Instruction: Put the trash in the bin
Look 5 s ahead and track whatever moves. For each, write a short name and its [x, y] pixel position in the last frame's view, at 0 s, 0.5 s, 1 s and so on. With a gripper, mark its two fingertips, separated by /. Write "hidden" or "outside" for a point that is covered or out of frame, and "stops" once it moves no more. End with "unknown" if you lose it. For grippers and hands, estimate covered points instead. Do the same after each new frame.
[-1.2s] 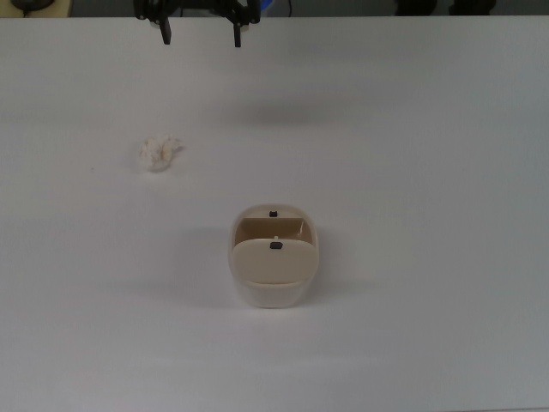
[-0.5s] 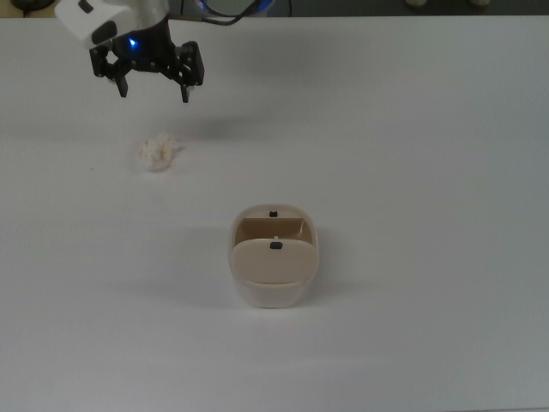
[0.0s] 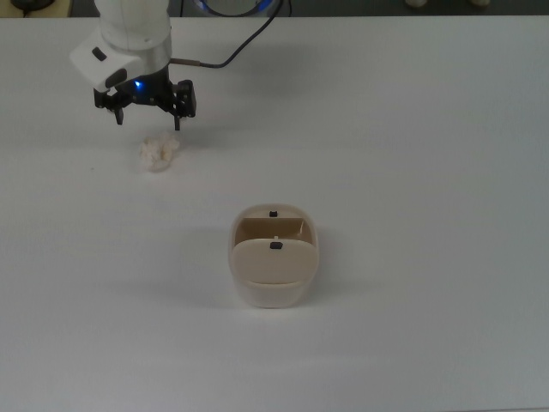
crumpled white tissue: [160, 153] [156, 153] [150, 159] [143, 139] [210, 161] [255, 200] hidden hidden hidden hidden hidden
gripper: [123, 121]/[175, 127] [119, 145]/[168, 150] [132, 157]/[158, 161] [127, 138]/[140, 141] [204, 154]/[217, 157] [247, 218]/[259, 222] [234, 220]/[278, 235] [216, 146]/[278, 157] [185, 49]/[251, 55] [160, 30]/[226, 36] [157, 43]/[222, 48]

